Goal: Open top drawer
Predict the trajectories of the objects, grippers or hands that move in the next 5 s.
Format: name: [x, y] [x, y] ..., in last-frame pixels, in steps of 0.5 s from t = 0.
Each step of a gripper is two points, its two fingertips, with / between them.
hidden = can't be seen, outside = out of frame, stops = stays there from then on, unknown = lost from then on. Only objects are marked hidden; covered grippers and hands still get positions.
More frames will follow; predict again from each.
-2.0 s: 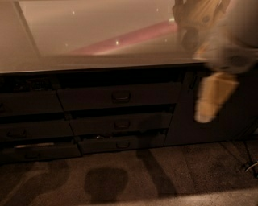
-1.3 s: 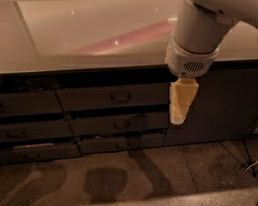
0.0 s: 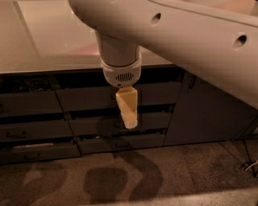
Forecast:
robot gripper: [118, 67]/[131, 127] [120, 78]/[135, 137] [122, 89]/[140, 148] [125, 86]/[143, 146] [137, 76]/[155, 140] [133, 71]/[149, 136] [139, 68]/[153, 131] [147, 65]/[158, 125] [152, 65]/[161, 120] [155, 66]/[163, 114] [157, 67]/[164, 109]

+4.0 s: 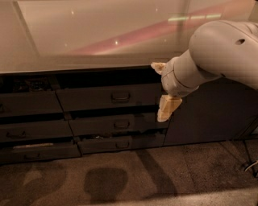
robot gripper: [152, 65]/[161, 120] [155, 66]/[163, 114] [157, 67]/[164, 109] [156, 70]/[164, 111] [156, 76]/[164, 116] [156, 76]/[164, 115] [156, 76]/[165, 114] [158, 78]/[167, 113] [156, 79]/[167, 116] [155, 79]/[168, 116] [158, 78]/[169, 113]

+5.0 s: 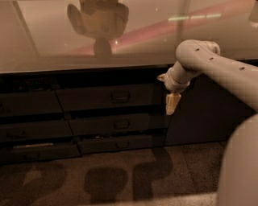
robot gripper: [158, 78]/[169, 113] [159, 76]/[171, 111] [161, 77]/[171, 110] [162, 79]/[171, 111] [164, 81]/[171, 111] [163, 82]/[167, 103] [163, 82]/[166, 99] [163, 82]/[165, 97] [164, 83]/[166, 97] [164, 83]/[166, 97] [164, 86]/[166, 96]

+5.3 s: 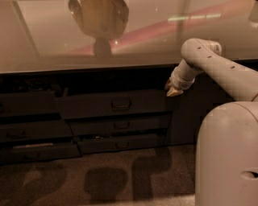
dark gray drawer: [120, 100] [120, 100] [120, 101] [120, 101] [120, 102] [120, 103] [120, 103] [120, 104] [120, 105] stops
robot gripper: [165, 88]/[167, 95] [165, 89]/[167, 96] [166, 90]/[167, 97] [166, 91]/[167, 98] [166, 92]/[168, 99] [166, 94]/[168, 101] [166, 95]/[168, 101] [166, 97]/[168, 103] [166, 98]/[168, 105] [166, 99]/[169, 106] [167, 101]/[170, 107]

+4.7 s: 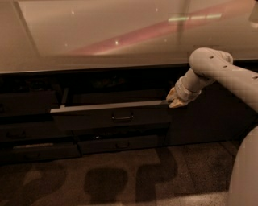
robot gripper: [166, 100]/[169, 107] [168, 102]/[170, 107] [171, 113]/[173, 117] [177, 127]/[179, 132] [178, 130]/[180, 134] [176, 119]/[181, 131] [173, 98]/[184, 129] [171, 88]/[183, 124] [172, 97]/[177, 115] [171, 104]/[172, 109] [164, 104]/[166, 109]

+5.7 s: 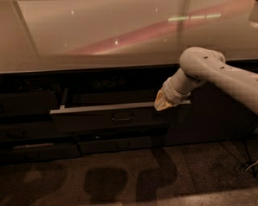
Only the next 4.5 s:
robot gripper: [155, 105]/[157, 109] [155, 105]/[157, 109] [155, 105]/[157, 109] [155, 104]/[157, 108] [154, 101]/[156, 104] [152, 98]/[154, 102] [151, 98]/[153, 101] [152, 96]/[154, 99] [156, 91]/[158, 95] [156, 91]/[158, 95]

